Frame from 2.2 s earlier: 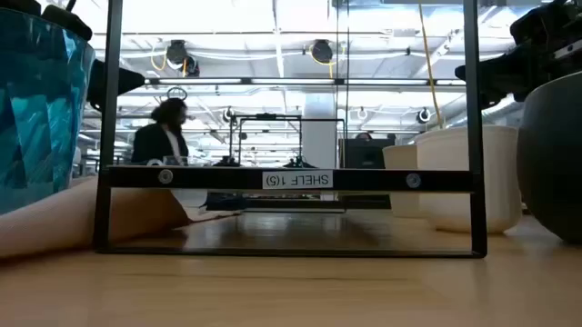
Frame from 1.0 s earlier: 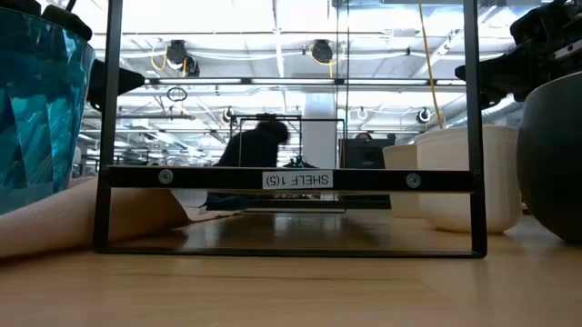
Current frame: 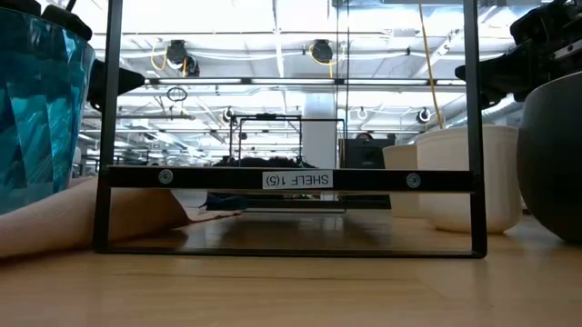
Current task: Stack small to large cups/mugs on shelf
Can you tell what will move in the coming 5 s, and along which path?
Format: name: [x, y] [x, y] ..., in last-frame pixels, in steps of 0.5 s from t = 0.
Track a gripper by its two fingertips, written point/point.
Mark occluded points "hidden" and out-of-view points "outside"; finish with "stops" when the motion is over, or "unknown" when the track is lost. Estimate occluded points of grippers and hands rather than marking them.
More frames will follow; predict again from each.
robot's left gripper: [144, 79]/[142, 78] [144, 79]/[142, 78] [144, 79]/[142, 78] [144, 74]/[142, 72] [146, 75]/[144, 74] [145, 59]/[144, 58] [144, 40]/[142, 36] [144, 40]/[142, 36] [142, 33]/[139, 29] [152, 52]/[148, 43] [201, 36]/[200, 21]
robot's right gripper: [456, 93]/[456, 93] [456, 93]/[456, 93] [456, 93]/[456, 93] [455, 88]/[455, 88] [455, 87]/[455, 87] [453, 82]/[453, 82] [454, 44]/[452, 46] [456, 39]/[446, 50] [443, 53]/[432, 70] [438, 54]/[429, 69] [433, 64]/[425, 78]

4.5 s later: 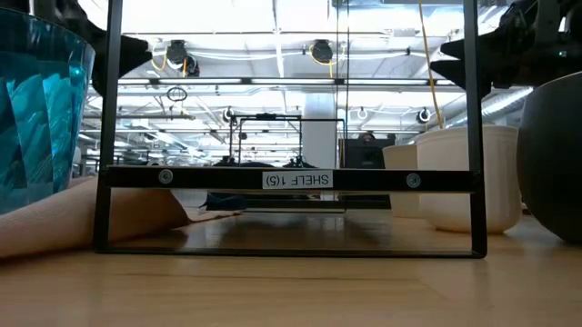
robot's left gripper: [152, 52]/[148, 43] [201, 36]/[200, 21] [217, 57]/[220, 44] [206, 101]/[209, 92] [195, 137]/[196, 131] [189, 158]/[189, 156] [193, 162]/[192, 160] [192, 172]/[191, 172] [186, 185]/[184, 186] stops
robot's right gripper: [438, 54]/[429, 69] [433, 64]/[425, 78] [433, 69]/[425, 81] stops

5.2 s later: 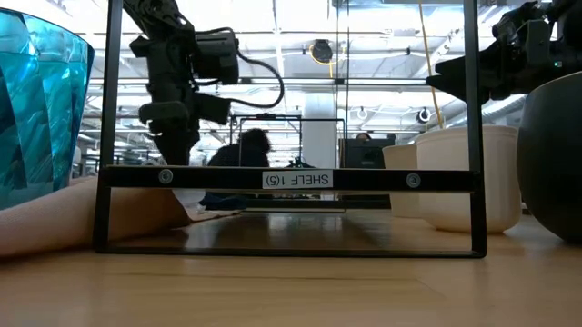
clear glass mug: [185, 184] [197, 133] [212, 101] [226, 70] [221, 72] [223, 77] [239, 75] [251, 92] [257, 114] [265, 110] [272, 105]
robot's left gripper: [187, 182]/[187, 182] [200, 131]/[200, 131] [216, 77]/[216, 76] [217, 64]/[217, 64] [220, 71]/[220, 71] [231, 73]/[231, 73] [248, 66]/[248, 66] [259, 83]/[259, 83] [260, 117]/[260, 117] [260, 130]/[260, 130] [270, 119]/[270, 119]

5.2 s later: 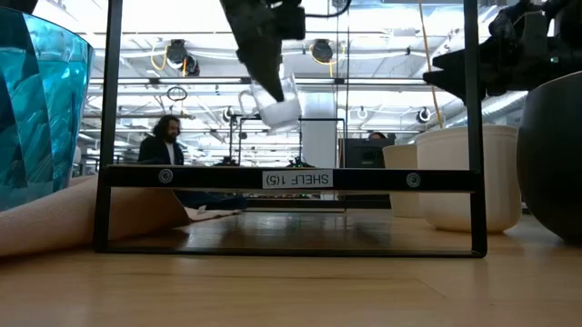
clear glass mug: [276, 104] [282, 87] [280, 85] [280, 83] [273, 107] [265, 132] [260, 148] [261, 150] [257, 159] stops
robot's left gripper: [280, 100]/[280, 100] [283, 82]/[283, 82] [271, 84]/[271, 84] [275, 84]/[274, 84] [257, 100]/[257, 100] [255, 131]/[255, 131] [255, 146]/[255, 146] [256, 146]/[256, 146] [252, 157]/[252, 156] [252, 157]/[251, 156] [258, 154]/[252, 152]
robot's right gripper: [430, 65]/[422, 79] [403, 42]/[398, 54] [399, 53]/[394, 63] [399, 52]/[394, 63] [400, 58]/[394, 67] [400, 60]/[395, 69] [401, 65]/[395, 74] stops

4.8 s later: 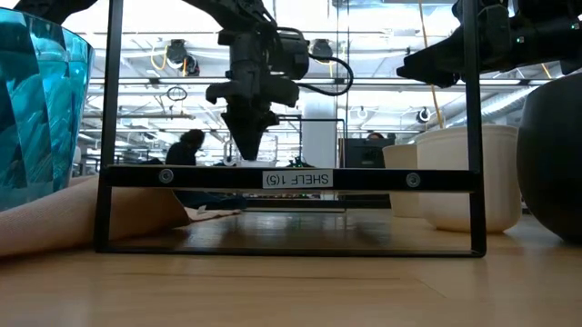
robot's left gripper: [252, 159]/[248, 157] [257, 146]/[250, 143] [258, 108]/[253, 103] [241, 27]/[237, 18] outside [144, 21]/[136, 8] [145, 29]/[136, 16] [147, 16]/[138, 3] [147, 15]/[138, 1] [147, 16]/[138, 2] [148, 23]/[138, 10]
robot's right gripper: [401, 65]/[395, 75] [401, 65]/[395, 75] [402, 65]/[395, 75] [401, 64]/[395, 75] [402, 64]/[395, 75] [401, 64]/[396, 75] [401, 63]/[396, 76] [401, 62]/[395, 75] [401, 63]/[396, 76] [413, 33]/[399, 55] [428, 79]/[409, 95]

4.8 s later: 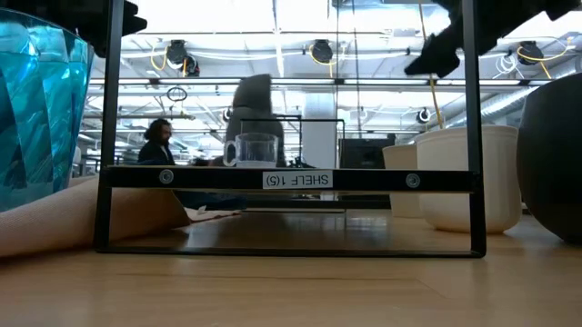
white plastic cup: [469, 178] [469, 178] [469, 178] [469, 178] [469, 178] [469, 178] [471, 178] [480, 176] [501, 173] [474, 154] [423, 78]
dark gray rounded cup: [562, 157] [562, 157] [562, 157] [562, 157] [562, 157] [562, 157] [562, 157] [566, 157] [575, 155] stops
robot's left gripper: [148, 22]/[138, 9] [148, 23]/[138, 9] [148, 24]/[138, 11] [148, 24]/[138, 11] [147, 25]/[138, 13] [147, 29]/[137, 16] [147, 29]/[137, 16] [146, 33]/[137, 21] stops
robot's right gripper: [423, 55]/[405, 74] [437, 99]/[414, 112] [449, 132]/[424, 142] [456, 159]/[428, 165] [454, 141]/[433, 151] [472, 135]/[451, 148] [477, 150]/[457, 161] [474, 156]/[460, 163] [465, 157]/[464, 157] [453, 153]/[453, 153] [403, 62]/[403, 63]

